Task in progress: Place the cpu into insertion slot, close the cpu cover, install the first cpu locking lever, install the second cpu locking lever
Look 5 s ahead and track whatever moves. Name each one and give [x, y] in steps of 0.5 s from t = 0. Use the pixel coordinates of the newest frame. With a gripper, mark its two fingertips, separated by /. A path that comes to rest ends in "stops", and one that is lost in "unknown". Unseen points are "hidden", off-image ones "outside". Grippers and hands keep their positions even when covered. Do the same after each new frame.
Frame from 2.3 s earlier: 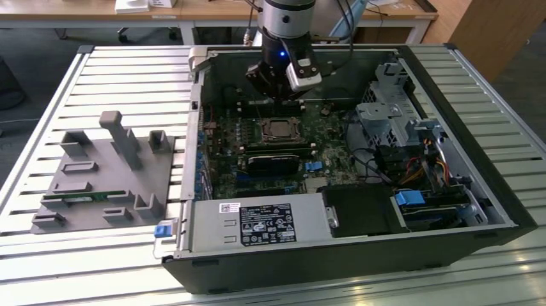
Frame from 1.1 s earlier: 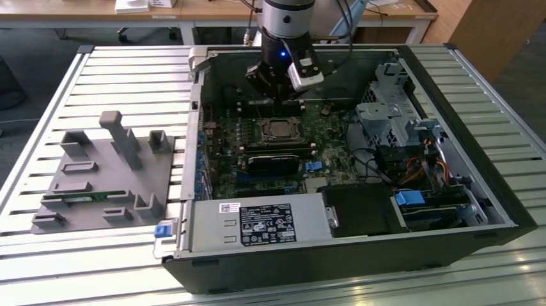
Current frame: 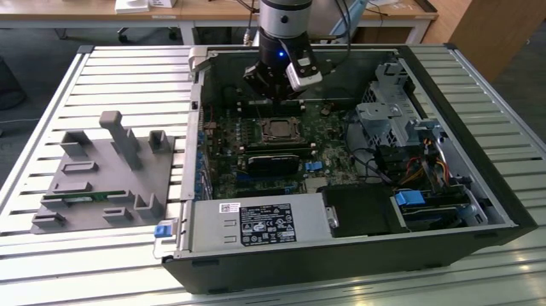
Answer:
gripper: [275, 118]/[275, 118] [275, 118]/[275, 118] [275, 118]/[275, 118] [275, 118]/[275, 118] [275, 118]/[274, 118] [274, 118]/[273, 118] [272, 118]/[272, 118] [267, 119]/[267, 119] stops

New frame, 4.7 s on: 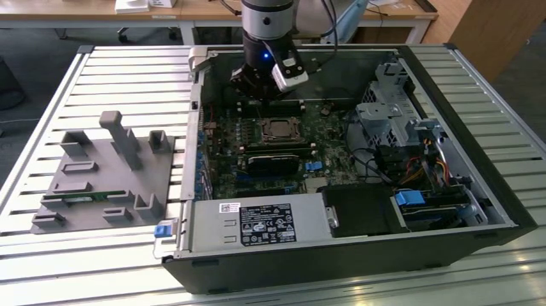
gripper: [265, 119]/[265, 119] [264, 119]/[263, 119] [262, 119]/[262, 119] [259, 120]/[259, 120] [256, 120]/[256, 120] [254, 120]/[254, 120] [253, 119]/[253, 119] [251, 116]/[251, 116] [249, 115]/[248, 115] stops

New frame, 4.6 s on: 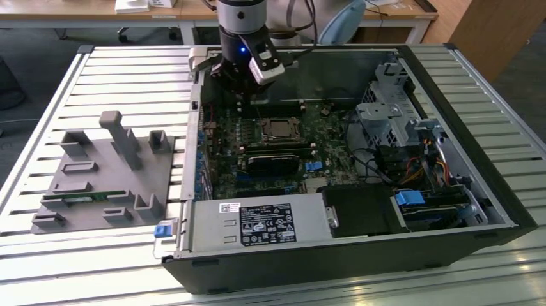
metal cpu locking lever: [258, 110] [258, 110] [259, 109] [261, 108] [266, 109] [271, 111] stops
gripper: [247, 113]/[247, 113] [247, 111]/[247, 111] [250, 110]/[250, 110] [259, 109]/[258, 109] [268, 109]/[268, 109] [268, 107]/[268, 107] [268, 108]/[268, 108] [270, 109]/[270, 109] [274, 111]/[273, 111] stops

